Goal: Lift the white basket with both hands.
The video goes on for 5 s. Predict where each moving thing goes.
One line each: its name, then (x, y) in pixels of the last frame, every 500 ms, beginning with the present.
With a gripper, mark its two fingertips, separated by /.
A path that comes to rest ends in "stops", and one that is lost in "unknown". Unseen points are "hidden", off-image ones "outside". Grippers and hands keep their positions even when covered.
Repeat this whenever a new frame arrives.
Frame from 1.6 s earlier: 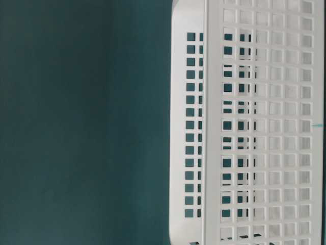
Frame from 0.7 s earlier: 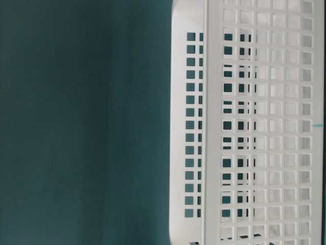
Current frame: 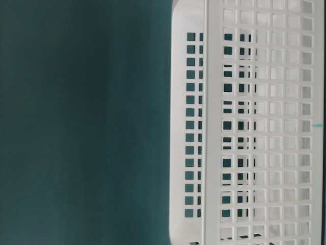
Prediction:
white plastic basket: (247, 122) (247, 122) (247, 122) (247, 122) (247, 122) (247, 122) (247, 122) (238, 121) (199, 120) (94, 122) (30, 122)
left gripper: outside outside outside outside (223, 224)/(223, 222) (243, 224)/(242, 221) (251, 234)/(249, 231) (246, 237)/(243, 234) (212, 236)/(209, 234) (110, 244)/(107, 242) (51, 244)/(48, 242)
right gripper: outside outside outside (192, 8)/(191, 10) (226, 19)/(224, 22) (248, 19)/(246, 21) (253, 9)/(251, 12) (247, 3)/(244, 5) (210, 3)/(207, 6) (117, 8)/(114, 11) (48, 3)/(44, 6)

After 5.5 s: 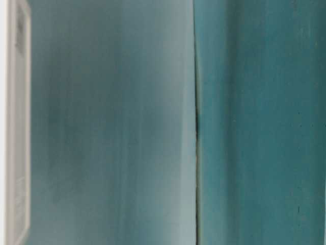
white plastic basket: (10, 122) hidden hidden hidden hidden (56, 125) (125, 125) (179, 125) (223, 124) (231, 124) (239, 125)
left gripper: outside outside outside outside outside outside (149, 243)/(146, 240) (180, 242)/(177, 239) (234, 240)/(231, 238) (243, 241)/(240, 239) (252, 242)/(249, 239)
right gripper: outside outside outside outside outside (59, 5)/(56, 9) (130, 6)/(125, 10) (186, 4)/(180, 8) (231, 1)/(226, 5) (242, 1)/(238, 4) (253, 1)/(249, 3)

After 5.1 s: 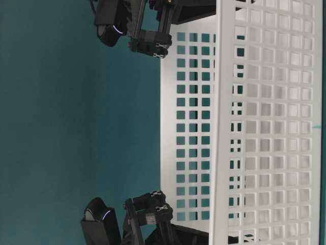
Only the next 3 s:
white plastic basket: (241, 125) (242, 124) (245, 121) (246, 118) (245, 115) stops
left gripper: (254, 242)/(251, 239) (254, 241)/(251, 239) (253, 238)/(250, 235) (251, 228)/(249, 225) (234, 210)/(231, 207) (164, 229)/(162, 227) (110, 244)/(107, 243)
right gripper: (256, 1)/(252, 3) (256, 1)/(252, 4) (254, 8)/(250, 12) (247, 32)/(245, 36) (229, 28)/(227, 31) (161, 20)/(159, 23) (106, 14)/(105, 17)

